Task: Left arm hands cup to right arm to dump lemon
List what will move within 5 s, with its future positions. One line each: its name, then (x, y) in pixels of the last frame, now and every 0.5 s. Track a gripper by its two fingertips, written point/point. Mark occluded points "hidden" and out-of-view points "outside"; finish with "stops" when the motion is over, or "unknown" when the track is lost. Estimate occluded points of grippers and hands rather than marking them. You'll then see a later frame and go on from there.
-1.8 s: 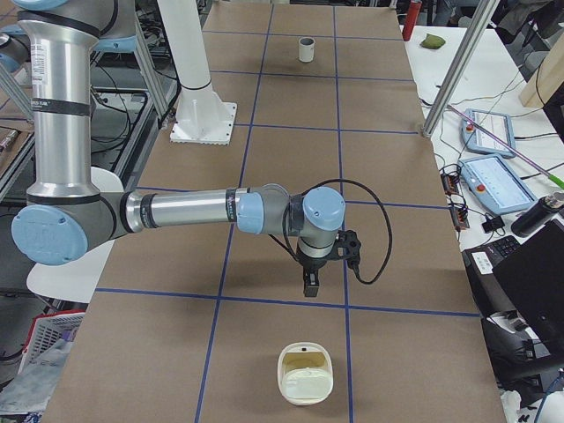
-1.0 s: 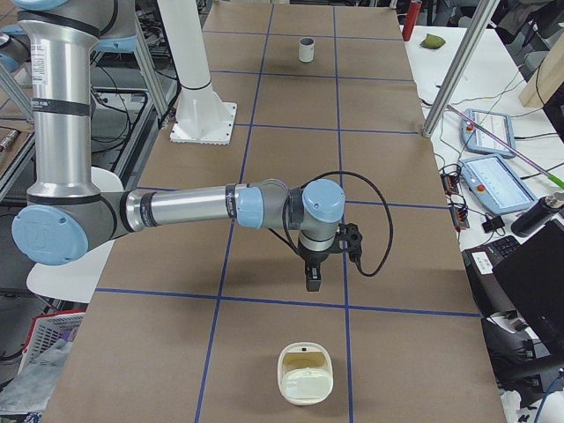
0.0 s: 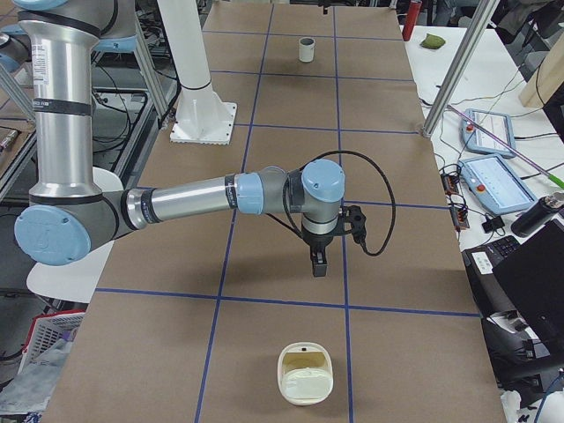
white cup: (306, 49) (306, 49) (306, 49) (306, 49) (306, 49) (306, 49) (306, 49) (307, 49) (308, 48) (314, 43) (330, 35)
robot's left gripper: (322, 15)/(326, 21) (309, 25)/(316, 32) (304, 35)/(311, 42) (302, 38)/(309, 46) (301, 41)/(307, 48) (302, 44)/(308, 51) (304, 46)/(308, 51) (306, 49)/(306, 49) (304, 48)/(304, 48) (311, 43)/(311, 43) (328, 33)/(328, 34)
robot's right gripper: (313, 243)/(317, 273) (312, 243)/(316, 273) (313, 242)/(317, 271) (313, 241)/(318, 271) (313, 241)/(318, 271) (313, 241)/(318, 271) (313, 241)/(318, 271) (313, 240)/(318, 270) (313, 236)/(317, 266) (314, 233)/(318, 263) (322, 224)/(329, 253)

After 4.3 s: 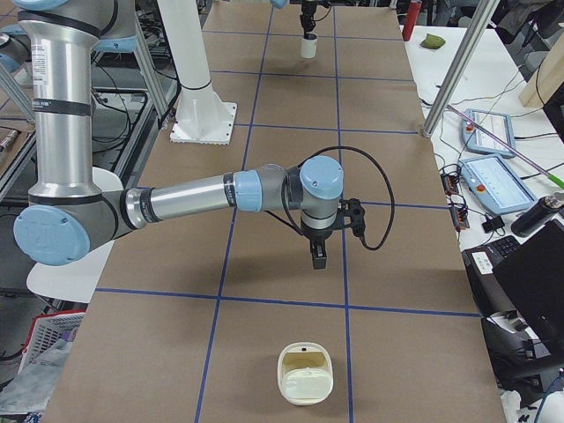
white cup: (308, 46) (325, 38) (341, 31) (352, 28) (352, 35) (352, 42) (356, 49) (356, 57) (346, 66) (338, 72) (333, 76)
robot's left gripper: (307, 44)/(308, 45) (322, 37)/(323, 37) (339, 28)/(339, 28) (348, 25)/(349, 25) (351, 27)/(352, 28) (348, 37)/(349, 38) (352, 46)/(353, 46) (354, 49)/(355, 50) (343, 58)/(344, 58) (336, 64)/(337, 65) (329, 70)/(329, 71)
robot's right gripper: (313, 234)/(317, 264) (319, 228)/(325, 257) (333, 206)/(343, 234) (348, 167)/(363, 188) (342, 142)/(359, 157) (337, 118)/(354, 130) (323, 96)/(340, 108) (312, 84)/(329, 97) stops

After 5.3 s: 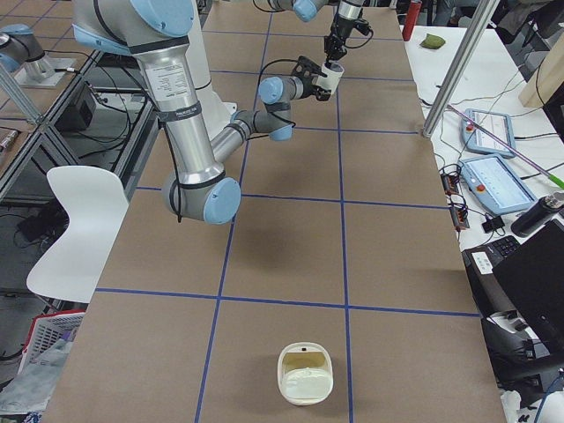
white cup: (330, 78) (327, 78) (325, 78) (323, 78) (323, 78) (323, 78) (323, 79) (324, 81) (331, 94) (346, 121) (359, 159)
robot's left gripper: (327, 71)/(327, 72) (323, 72)/(324, 72) (319, 73)/(320, 74) (318, 74)/(318, 75) (318, 74)/(318, 74) (318, 74)/(318, 74) (317, 74)/(318, 76) (315, 67)/(324, 77) (318, 65)/(328, 74) (322, 62)/(331, 71) (322, 62)/(332, 71)
robot's right gripper: (313, 80)/(330, 92) (315, 80)/(331, 92) (315, 80)/(331, 92) (315, 80)/(331, 92) (315, 80)/(331, 92) (315, 79)/(331, 91) (316, 79)/(331, 91) (316, 82)/(331, 93) (322, 90)/(337, 102) (338, 119)/(352, 131) (350, 157)/(361, 174)

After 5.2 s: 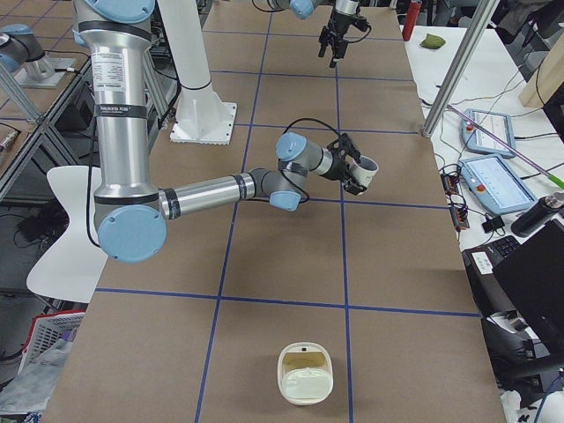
white cup: (363, 173) (361, 211) (358, 249) (346, 260) (331, 265) (318, 271) (317, 279) (323, 279) (328, 278) (331, 278) (326, 284)
lemon slice: hidden hidden hidden hidden hidden (321, 278) (321, 283) (326, 281) (330, 281) (334, 283) (328, 290)
lemon slice: hidden hidden hidden hidden hidden (312, 273) (313, 278) (321, 278) (327, 279) (332, 280) (327, 287)
robot's right gripper: (356, 172)/(365, 190) (369, 209)/(376, 231) (357, 247)/(359, 272) (331, 265)/(330, 293) (321, 270)/(317, 301) (323, 257)/(317, 290) (322, 264)/(318, 295) (325, 259)/(319, 288) (342, 260)/(335, 288) (342, 261)/(332, 285) (332, 264)/(321, 286)

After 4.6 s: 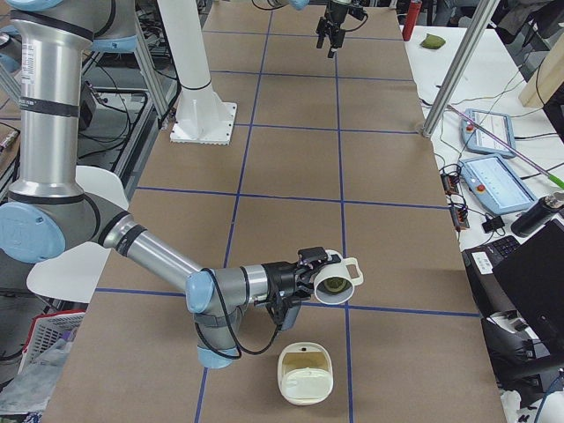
white cup: (332, 278) (324, 286) (316, 295) (320, 295) (326, 293) (322, 285) (318, 278) (314, 284) (311, 290) (312, 292) (312, 295)
lemon slice: (335, 283) (326, 293) (318, 302) (321, 303) (327, 301) hidden hidden hidden hidden hidden hidden
lemon slice: (333, 280) (325, 290) (316, 299) (320, 299) (326, 298) hidden hidden hidden hidden hidden hidden
robot's right gripper: (341, 260)/(330, 284) (330, 266)/(320, 288) (324, 277)/(314, 300) (332, 284)/(320, 306) (337, 277)/(325, 296) (332, 269)/(320, 285) (328, 264)/(316, 276) (327, 266)/(314, 277) (323, 281)/(311, 290) (326, 286)/(313, 292) (325, 283)/(312, 287)

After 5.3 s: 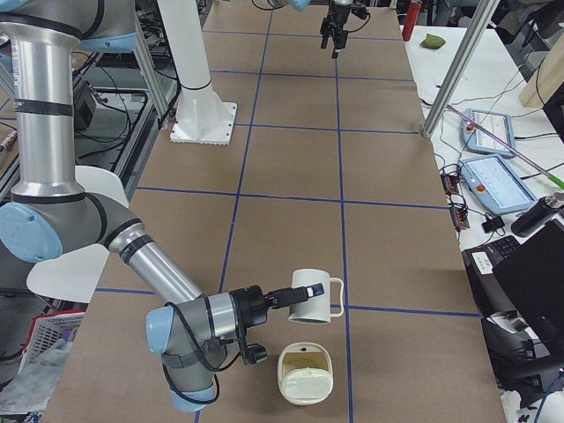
white cup: (311, 296) (314, 296) (317, 295) (318, 291) (318, 288) (315, 291) (310, 297) (307, 296) (304, 296) (301, 304) (304, 293)
lemon slice: hidden hidden hidden hidden hidden hidden hidden hidden (293, 354) (300, 364) (300, 364)
robot's right gripper: (324, 288)/(311, 290) (328, 292)/(313, 291) (333, 289)/(316, 286) (334, 286)/(316, 282) (333, 280)/(316, 274) (328, 287)/(312, 279) (323, 293)/(307, 282) (321, 291)/(305, 275) (318, 297)/(304, 279) (314, 305)/(302, 285) (316, 290)/(304, 276)

